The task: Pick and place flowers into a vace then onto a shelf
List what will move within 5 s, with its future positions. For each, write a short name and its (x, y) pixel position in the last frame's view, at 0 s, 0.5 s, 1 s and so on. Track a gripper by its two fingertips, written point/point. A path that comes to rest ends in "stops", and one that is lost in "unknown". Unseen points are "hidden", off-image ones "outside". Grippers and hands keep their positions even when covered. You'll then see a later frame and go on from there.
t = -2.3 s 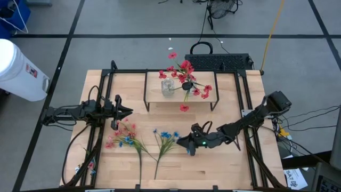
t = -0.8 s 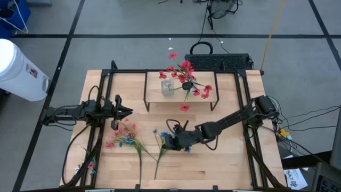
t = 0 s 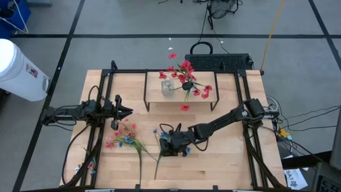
blue flower bunch: (160, 146) (160, 146) (160, 146) (160, 146) (160, 146) (159, 146) (159, 145) (158, 143) (158, 141) (174, 137) (183, 137)
robot's right gripper: (161, 154)/(163, 155) (162, 154)/(168, 156) (155, 156)/(165, 160) (156, 155)/(164, 158) (157, 156)/(164, 157) (156, 156)/(161, 156) (158, 156)/(161, 156) (160, 153)/(160, 153) (165, 150)/(165, 150) (179, 143)/(179, 143) (195, 148)/(195, 148)

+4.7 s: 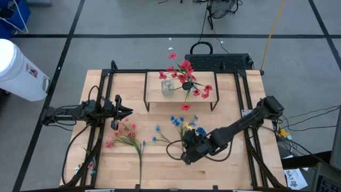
blue flower bunch: (180, 135) (185, 138) (190, 141) (191, 141) (190, 141) (188, 140) (183, 139) (180, 137) (182, 132) (194, 126) (215, 111)
robot's right gripper: (184, 145)/(184, 145) (198, 148)/(198, 148) (193, 155)/(198, 151) (193, 156)/(199, 152) (191, 155)/(196, 151) (193, 153)/(197, 150) (195, 151)/(196, 151) (189, 145)/(189, 145) (188, 140)/(188, 140) (193, 132)/(193, 132) (206, 111)/(206, 111)

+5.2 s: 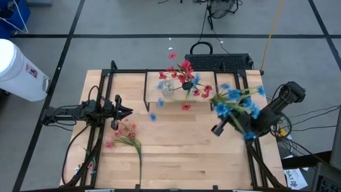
blue flower bunch: (225, 103) (251, 74) (234, 59) (216, 45) (212, 52) (208, 58) (206, 63) (203, 65) (198, 67) stops
red flower bunch: (185, 80) (185, 80) (185, 80) (185, 80) (185, 80) (186, 81) (190, 81) (189, 80) (189, 74) (190, 72) (189, 75)
robot's right gripper: (212, 99)/(212, 99) (232, 69)/(232, 69) (221, 56)/(221, 56) (210, 52)/(210, 52) (204, 61)/(204, 61) (201, 66)/(201, 66) (199, 70)/(199, 70) (197, 73)/(197, 73) (194, 76)/(194, 76) stops

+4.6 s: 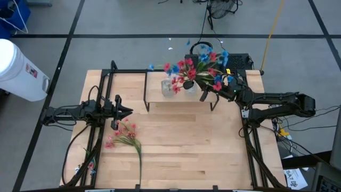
blue flower bunch: (198, 67) (200, 67) (201, 68) (205, 73) (206, 75) (206, 75) (202, 76) (198, 75) stops
red flower bunch: (191, 72) (188, 76) (190, 75) (187, 78) (186, 78) (186, 78) (183, 78) stops
robot's right gripper: (193, 76)/(194, 75) (192, 78)/(195, 74) (194, 80)/(196, 76) (198, 80)/(199, 78) (199, 81)/(200, 78) (199, 83)/(200, 81) (199, 83)/(200, 79) (197, 89)/(198, 85) (196, 99)/(197, 93) (197, 115)/(197, 109) (189, 135)/(187, 129)

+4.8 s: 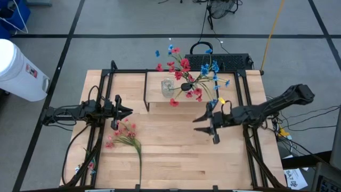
robot's right gripper: (194, 128)/(193, 122) (181, 140)/(180, 134) (167, 142)/(167, 136) (166, 125)/(168, 120) (165, 127)/(168, 122) (165, 128)/(167, 124) (163, 133)/(165, 129) (157, 130)/(160, 127) (159, 135)/(162, 133) (150, 141)/(153, 141) (145, 144)/(149, 145)

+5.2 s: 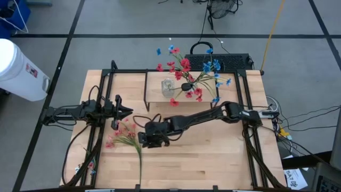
robot's right gripper: (144, 147)/(148, 147) (153, 144)/(158, 144) (170, 138)/(175, 137) (179, 137)/(181, 135) (177, 134)/(179, 131) (181, 135)/(181, 131) (200, 132)/(198, 127) (209, 131)/(207, 126) stops

